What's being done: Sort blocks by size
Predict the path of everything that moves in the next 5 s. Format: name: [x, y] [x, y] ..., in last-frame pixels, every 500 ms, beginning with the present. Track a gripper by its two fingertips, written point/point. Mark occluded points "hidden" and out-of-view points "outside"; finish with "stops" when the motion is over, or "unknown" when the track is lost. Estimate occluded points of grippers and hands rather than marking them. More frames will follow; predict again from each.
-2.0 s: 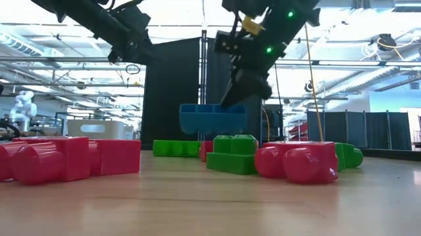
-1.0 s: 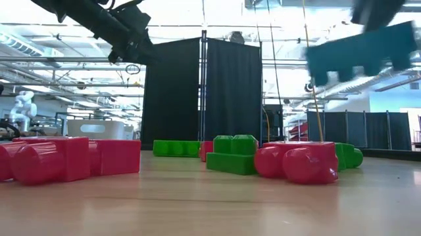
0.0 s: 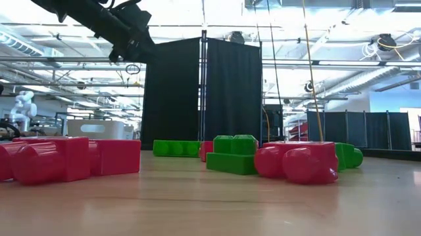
long green block: [181, 149] [181, 149] [181, 149] [181, 149] [181, 149] [181, 149] [181, 149] [181, 149] [181, 149] [186, 147] [194, 148]
robot's left gripper: [157, 62]/[164, 57] [157, 62]/[164, 57] [159, 60]/[165, 54] [160, 56]/[166, 48] [162, 52]/[167, 42] [189, 63]/[192, 55] [193, 108]/[196, 108] [186, 131]/[192, 137] [184, 144]/[184, 152] [185, 147]/[185, 149] [196, 125]/[197, 126]
robot's right gripper: outside outside outside [400, 58]/[398, 58] [354, 68]/[352, 68] [305, 73]/[305, 72] [313, 79]/[312, 77] [315, 80]/[314, 78] [315, 80]/[314, 79] [300, 101]/[300, 97] [294, 70]/[294, 67]

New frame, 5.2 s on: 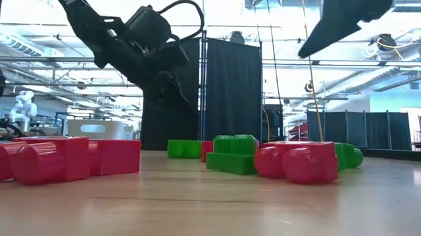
long green block: [197, 149] [197, 149] [197, 149] [197, 149] [197, 149] [204, 126] [208, 94] [209, 67] [210, 56] [226, 59] [237, 64]
robot's left gripper: [197, 116]/[197, 116] [196, 117]/[198, 118] [194, 142]/[197, 145] [197, 147]/[198, 148] [195, 157]/[195, 158] [198, 145]/[198, 145] [210, 85]/[208, 83] [209, 70]/[207, 59] [207, 72]/[205, 60] [226, 73]/[224, 59] [233, 78]/[233, 64]
robot's right gripper: [301, 56]/[301, 55] [319, 62]/[319, 61] [325, 83]/[316, 83] [304, 118]/[297, 115] [289, 107]/[285, 103] [273, 98]/[274, 95] [260, 72]/[267, 74] [266, 70]/[260, 41] [246, 67]/[240, 42] [245, 68]/[239, 46] [250, 72]/[246, 62]

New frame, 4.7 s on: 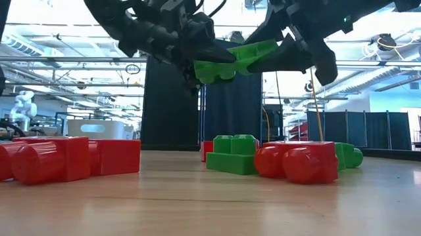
long green block: [236, 62] [237, 66] [271, 50] [376, 71] hidden hidden hidden hidden hidden hidden hidden
robot's left gripper: [232, 77]/[232, 63] [234, 81]/[235, 66] [237, 79]/[239, 54] [234, 83]/[238, 65] [234, 83]/[238, 66] [234, 84]/[238, 66] [234, 82]/[239, 65] [234, 83]/[239, 65] [227, 105]/[236, 95] [249, 116]/[254, 111] [277, 121]/[271, 129]
robot's right gripper: [248, 70]/[242, 52] [251, 72]/[247, 63] [284, 52]/[281, 49] [400, 58]/[386, 67] outside outside outside outside outside outside/[417, 37] outside/[409, 34]

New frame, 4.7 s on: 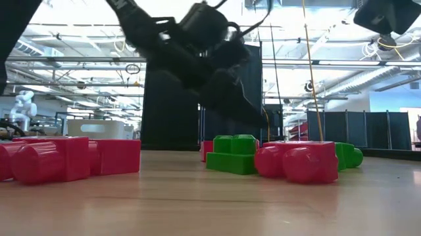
long green block: [304, 157] [306, 157] [309, 157] [311, 157] [302, 157] [298, 157] [300, 157] hidden [288, 136] [288, 126] [289, 108]
short green block: hidden hidden hidden hidden hidden [225, 153] [218, 153] [212, 153] stops
robot's left gripper: [265, 122]/[267, 124] [283, 118]/[272, 129] [298, 138]/[282, 154] [297, 151]/[278, 165] [279, 160]/[265, 170] [271, 143]/[256, 153] [284, 138]/[267, 151] [277, 154]/[262, 164] [259, 153]/[254, 156] [250, 126]/[249, 127] [255, 105]/[255, 105]
robot's right gripper: outside/[405, 29] outside/[409, 34] outside/[410, 34] outside/[406, 35] outside/[393, 40] outside/[393, 40] outside/[393, 40] outside/[389, 41] [362, 38]/[345, 51] [314, 61]/[309, 60] [318, 81]/[312, 81]

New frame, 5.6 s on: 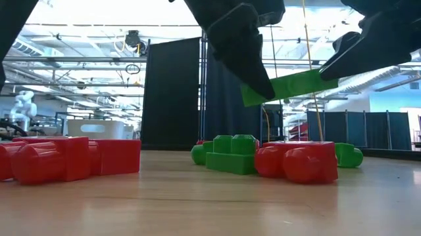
long green block: [289, 87] [292, 83] [353, 37] hidden hidden hidden hidden hidden hidden hidden hidden
short green block: [232, 155] [232, 155] [232, 155] [232, 155] [232, 155] [232, 155] [232, 155] [232, 155] [232, 155] [232, 155] [223, 155]
robot's left gripper: [268, 95]/[269, 94] [265, 93]/[268, 90] [246, 45]/[249, 33] [248, 40]/[252, 28] [251, 40]/[254, 28] [264, 55]/[268, 42] [277, 74]/[284, 65] [298, 80]/[307, 71] [322, 122]/[323, 136] [307, 123]/[314, 137] [259, 143]/[265, 160]
robot's right gripper: [321, 78]/[311, 80] [321, 73]/[314, 75] [390, 13]/[369, 26] outside outside outside outside outside outside [401, 36]/[380, 55] [352, 99]/[350, 99]

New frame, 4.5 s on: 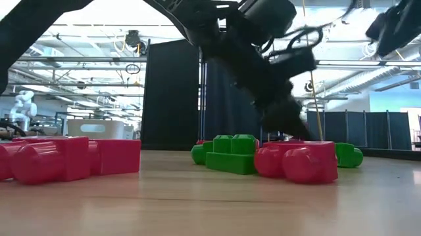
long green block: [325, 155] [325, 155] [325, 155] [306, 155] [302, 155] [303, 155] [303, 155] [303, 155] [303, 155] [304, 145] [307, 119]
short green block: [232, 155] [223, 155] stops
robot's left gripper: [307, 123]/[314, 137] [259, 143]/[265, 160] [254, 151]/[263, 164] [237, 146]/[244, 160] [242, 127]/[243, 141] [285, 109]/[277, 123] [287, 112]/[275, 118] [291, 143]/[277, 150] [284, 161]/[274, 166] [278, 154]/[275, 155] [282, 129]/[281, 129]
robot's right gripper: [401, 36]/[380, 55] [352, 99]/[350, 99] [335, 132]/[335, 132] [315, 151]/[315, 151] [318, 101]/[318, 101] [366, 50]/[366, 50] [380, 53]/[374, 57] [379, 50]/[372, 55] [377, 47]/[371, 53] [365, 83]/[361, 86] [346, 76]/[341, 77]

